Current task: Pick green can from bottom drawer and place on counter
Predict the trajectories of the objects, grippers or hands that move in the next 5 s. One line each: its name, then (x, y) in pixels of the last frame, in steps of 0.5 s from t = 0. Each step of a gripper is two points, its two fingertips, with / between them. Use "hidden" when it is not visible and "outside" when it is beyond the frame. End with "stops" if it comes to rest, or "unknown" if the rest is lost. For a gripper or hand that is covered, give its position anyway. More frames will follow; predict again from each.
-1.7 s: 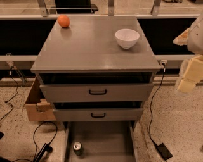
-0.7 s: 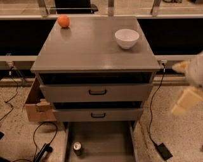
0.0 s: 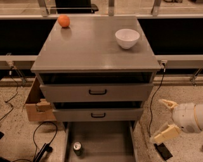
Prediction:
white gripper with yellow fingers: (159, 101)/(151, 140) (158, 104)/(153, 145) (157, 105)/(154, 146) (143, 113)/(138, 151) (129, 122)/(123, 156) (118, 125)/(112, 156) (110, 127)/(104, 156) (102, 127)/(97, 155) (92, 127)/(88, 154) (86, 129)/(84, 156) (81, 132)/(80, 158)

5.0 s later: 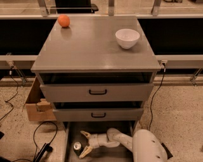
green can: (78, 149) (78, 148) (77, 148) (85, 143) (96, 147) (107, 150) (109, 131) (105, 100) (94, 71) (83, 52) (76, 46)
white gripper with yellow fingers: (81, 132)/(80, 158) (77, 136)/(76, 156) (73, 141)/(73, 153) (81, 136)/(80, 148) (92, 138)/(91, 152) (102, 138)/(101, 154) (105, 117)/(102, 134) (101, 86)/(97, 102) (89, 59)/(85, 71) (78, 40)/(73, 50) (71, 35)/(66, 43)

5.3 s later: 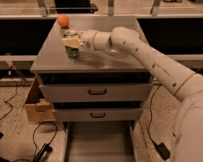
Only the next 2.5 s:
white gripper with yellow fingers: (67, 33)/(62, 41) (66, 33)/(61, 40) (66, 33)/(61, 40) (70, 31)/(58, 44) (75, 26)/(57, 44) (77, 23)/(57, 42)

